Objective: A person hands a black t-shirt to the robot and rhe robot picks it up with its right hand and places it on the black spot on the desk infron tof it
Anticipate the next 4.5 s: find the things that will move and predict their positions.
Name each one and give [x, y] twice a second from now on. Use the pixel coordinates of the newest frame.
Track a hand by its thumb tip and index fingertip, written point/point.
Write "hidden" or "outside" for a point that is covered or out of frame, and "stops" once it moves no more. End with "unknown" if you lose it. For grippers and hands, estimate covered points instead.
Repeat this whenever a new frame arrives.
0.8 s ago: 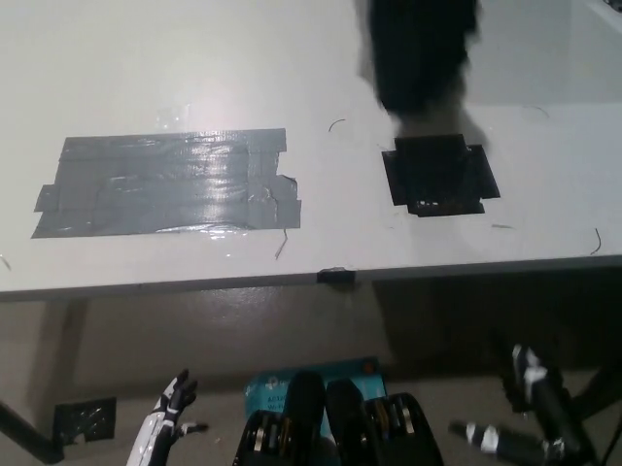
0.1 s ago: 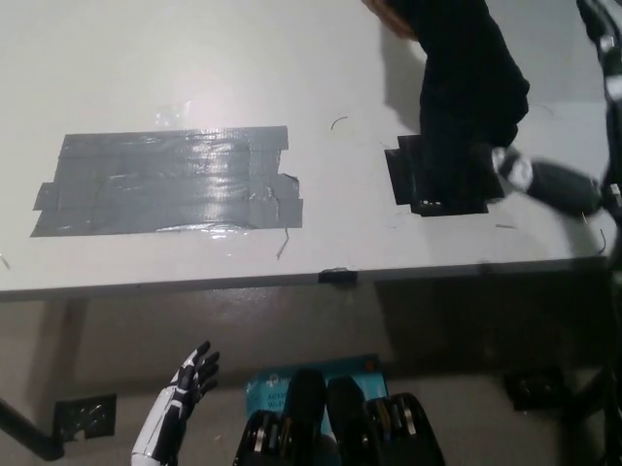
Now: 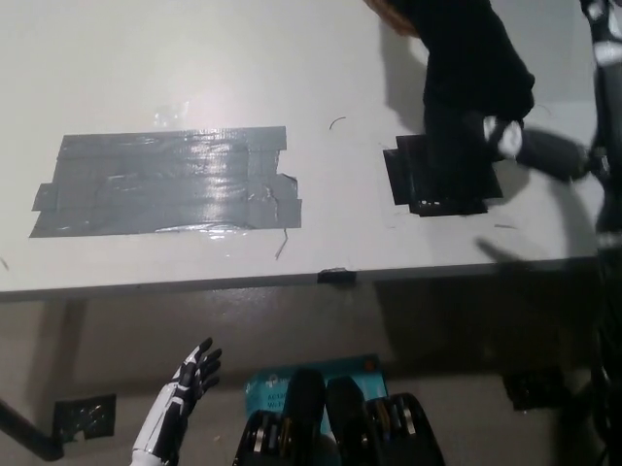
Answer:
black t-shirt: [468, 72] [485, 55] [505, 49] [517, 50] [470, 97] [441, 154] [442, 169] stops
left robot hand: [197, 357]/[210, 340] [198, 356]/[215, 335] [198, 354]/[219, 330] [196, 352]/[218, 327] [197, 350]/[219, 327] [198, 351]/[221, 328] [200, 352]/[223, 329] [200, 352]/[223, 329] [201, 349]/[224, 326] [204, 343]/[225, 319]
right robot hand: [465, 119]/[566, 0] [449, 58]/[513, 0] [445, 16]/[479, 0] [474, 12]/[496, 0] [440, 75]/[443, 32] [417, 167]/[410, 97] [416, 174]/[414, 84] [412, 127]/[423, 4] [452, 57]/[525, 0] [448, 365]/[486, 213]

